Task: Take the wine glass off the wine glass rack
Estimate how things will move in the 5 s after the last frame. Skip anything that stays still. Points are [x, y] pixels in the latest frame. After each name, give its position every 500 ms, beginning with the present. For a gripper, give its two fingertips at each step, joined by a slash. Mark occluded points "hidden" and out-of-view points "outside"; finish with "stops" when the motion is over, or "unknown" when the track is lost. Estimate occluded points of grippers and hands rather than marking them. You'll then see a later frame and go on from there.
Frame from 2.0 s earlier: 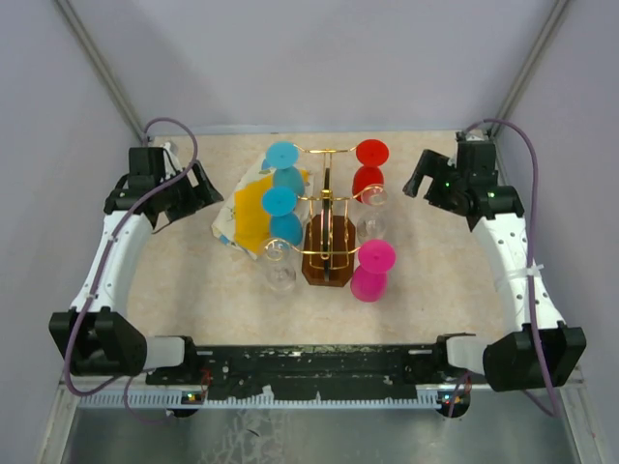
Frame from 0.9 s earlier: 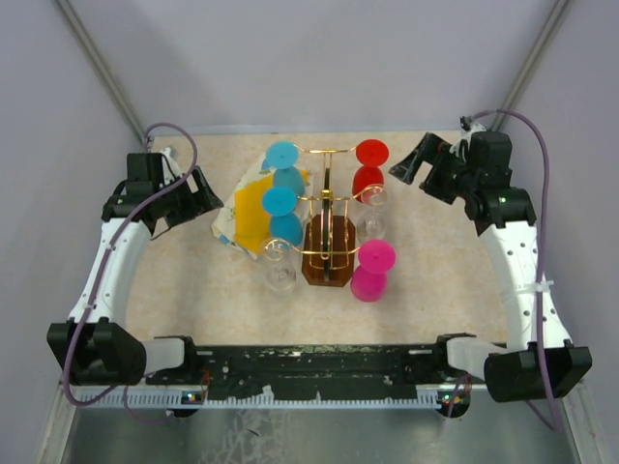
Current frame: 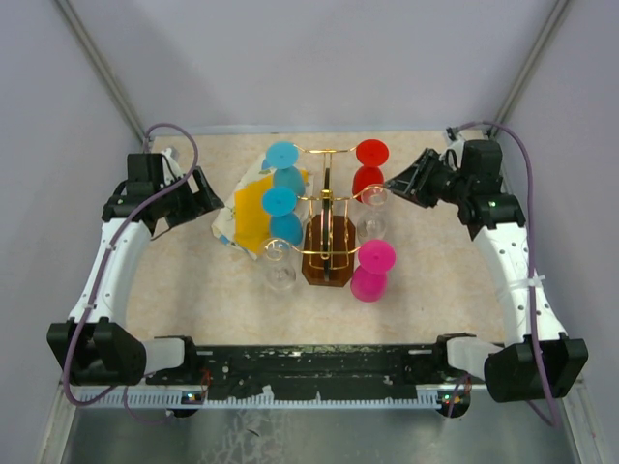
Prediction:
clear wine glass: [372, 215] [376, 214] [376, 210] [376, 207] [385, 206] [383, 197] [374, 203] [366, 212] [392, 225] [453, 227] [507, 218]
robot's left gripper: [197, 216]/[223, 204] [198, 219]/[224, 208] [200, 221]/[225, 210] [204, 221]/[228, 210] [206, 223]/[230, 212] [208, 223]/[232, 212] [209, 223]/[233, 212] [208, 222]/[232, 212] [207, 222]/[231, 212] [207, 223]/[231, 213] [210, 228]/[233, 218]
robot's right gripper: [386, 184]/[392, 188] [383, 189]/[385, 190] [378, 192]/[379, 193] [378, 191]/[378, 191] [386, 191]/[387, 192] [385, 180]/[386, 180] [364, 177]/[365, 177] [367, 197]/[368, 197] [395, 208]/[396, 208] [433, 206]/[434, 206] [472, 199]/[473, 199]

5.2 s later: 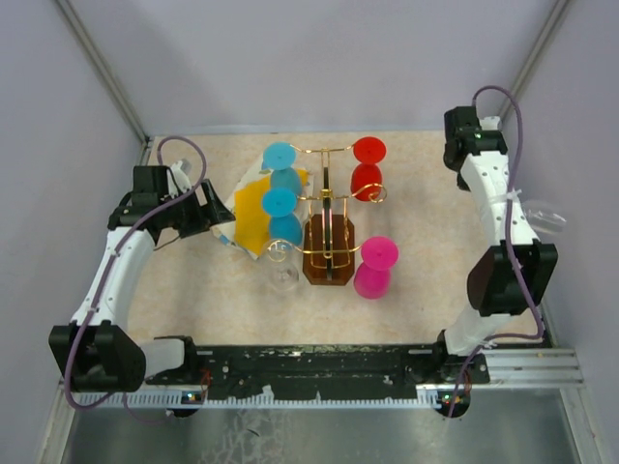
clear wine glass: [530, 215] [524, 206] [519, 210] [514, 223] [512, 226] [511, 226] [510, 226] [511, 229] [527, 194] hidden [348, 133]
robot's left gripper: [210, 227]/[234, 217] [212, 226]/[236, 216] [217, 227]/[239, 218] [219, 227]/[240, 218] [219, 229]/[240, 219] [220, 231]/[241, 221] [220, 232]/[241, 222] [220, 233]/[241, 223] [210, 223]/[233, 213] [204, 196]/[224, 183] [209, 170]/[223, 156]
robot's right gripper: [487, 192]/[488, 192] [482, 191]/[483, 191] [485, 212]/[486, 211] [480, 224]/[480, 224] [478, 230]/[479, 229] [479, 232]/[479, 232] [478, 233]/[479, 232] [475, 230]/[476, 229] [485, 185]/[485, 185] [477, 132]/[478, 132] [382, 141]/[383, 140]

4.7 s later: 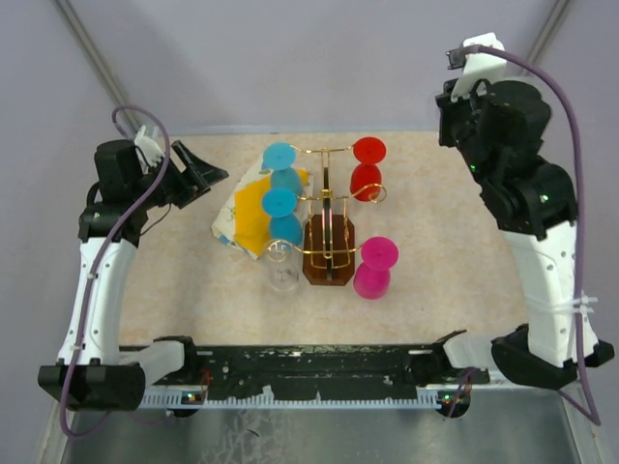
clear wine glass: hidden [348, 133] [289, 158] [258, 171] [249, 176] [245, 179] [240, 165] [222, 127] hidden hidden hidden
robot's left gripper: [210, 186]/[226, 172] [220, 169]/[227, 153] [236, 171]/[230, 144] [245, 173]/[239, 142] [250, 175]/[245, 144] [251, 173]/[248, 148] [250, 166]/[249, 142] [223, 116]/[234, 96] [154, 107]/[178, 91] [150, 136]/[174, 124] [149, 152]/[171, 142]
robot's right gripper: [444, 104]/[445, 103] [354, 159]/[355, 157] [291, 194]/[291, 192] [263, 199]/[263, 198] [254, 209]/[254, 207] [254, 209]/[254, 208] [279, 224]/[285, 164] [322, 190]/[353, 144] [371, 136]/[415, 128] [377, 142]/[414, 144] [377, 145]/[407, 150]

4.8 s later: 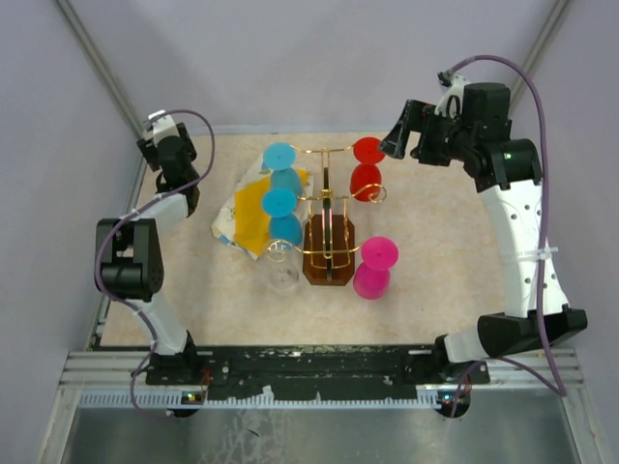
red wine glass: [368, 169] [368, 169] [368, 169] [368, 169] [368, 169] [368, 169] [368, 169] [370, 165] [373, 157] stops
robot's left gripper: [150, 148]/[173, 137] [137, 157]/[159, 146] [141, 162]/[163, 152] [147, 167]/[169, 157] [153, 172]/[180, 160] [164, 164]/[192, 152] [163, 164]/[192, 152] [162, 171]/[191, 159] [157, 177]/[185, 164] stops
robot's right gripper: [379, 146]/[411, 151] [376, 143]/[406, 147] [374, 149]/[404, 153] [373, 152]/[403, 156] [380, 154]/[404, 159] [379, 158]/[391, 162] [376, 156]/[386, 160] [376, 152]/[379, 153] stops

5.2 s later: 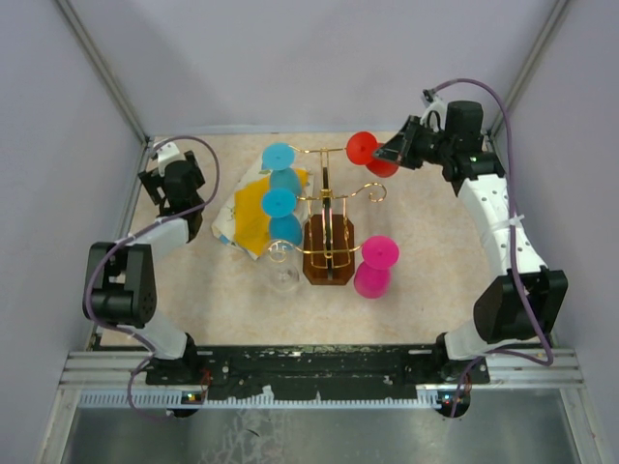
red wine glass: [372, 155] [371, 153] [371, 154] [371, 154] [371, 153] [376, 149] [374, 146] [361, 149] [353, 157] [368, 169] [395, 183]
robot's left gripper: [154, 183]/[183, 169] [151, 186]/[180, 170] [149, 192]/[179, 175] [151, 192]/[182, 176] [154, 192]/[184, 177] [155, 192]/[186, 178] [156, 193]/[187, 179] stops
robot's right gripper: [374, 154]/[374, 154] [372, 151]/[373, 151] [368, 148]/[369, 148] [369, 148]/[370, 148] [375, 149]/[375, 149] [384, 146]/[384, 147] [380, 141]/[380, 142] [364, 139]/[364, 139] [360, 148]/[360, 148] [375, 162]/[375, 162] [402, 174]/[402, 174]

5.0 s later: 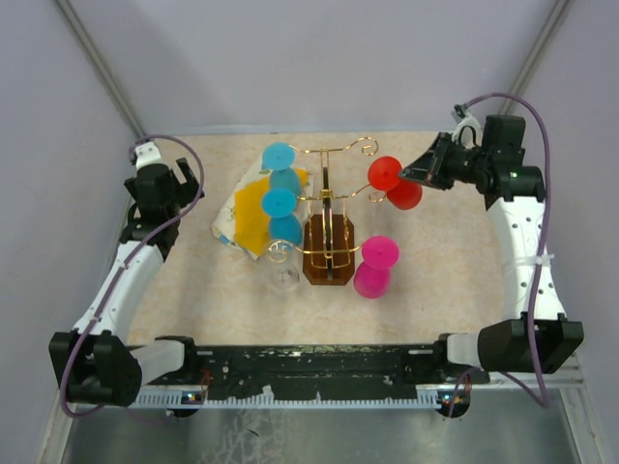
red wine glass: [396, 184] [445, 191] [488, 193] [500, 187] [510, 182] [507, 190] [503, 198] [496, 197] [486, 195] [477, 192] [475, 192]
robot's left gripper: [159, 194]/[191, 180] [162, 194]/[193, 180] [164, 194]/[195, 180] [166, 199]/[197, 185] [171, 205]/[201, 192] [174, 209]/[204, 196] stops
robot's right gripper: [400, 174]/[400, 174] [437, 179]/[437, 179] [466, 178]/[467, 178] [472, 178]/[473, 178] [469, 182]/[469, 181] [467, 194]/[467, 194] [465, 203]/[465, 203] [462, 208]/[462, 207] [455, 212]/[456, 212] [448, 216]/[454, 214] [433, 213]/[442, 210]

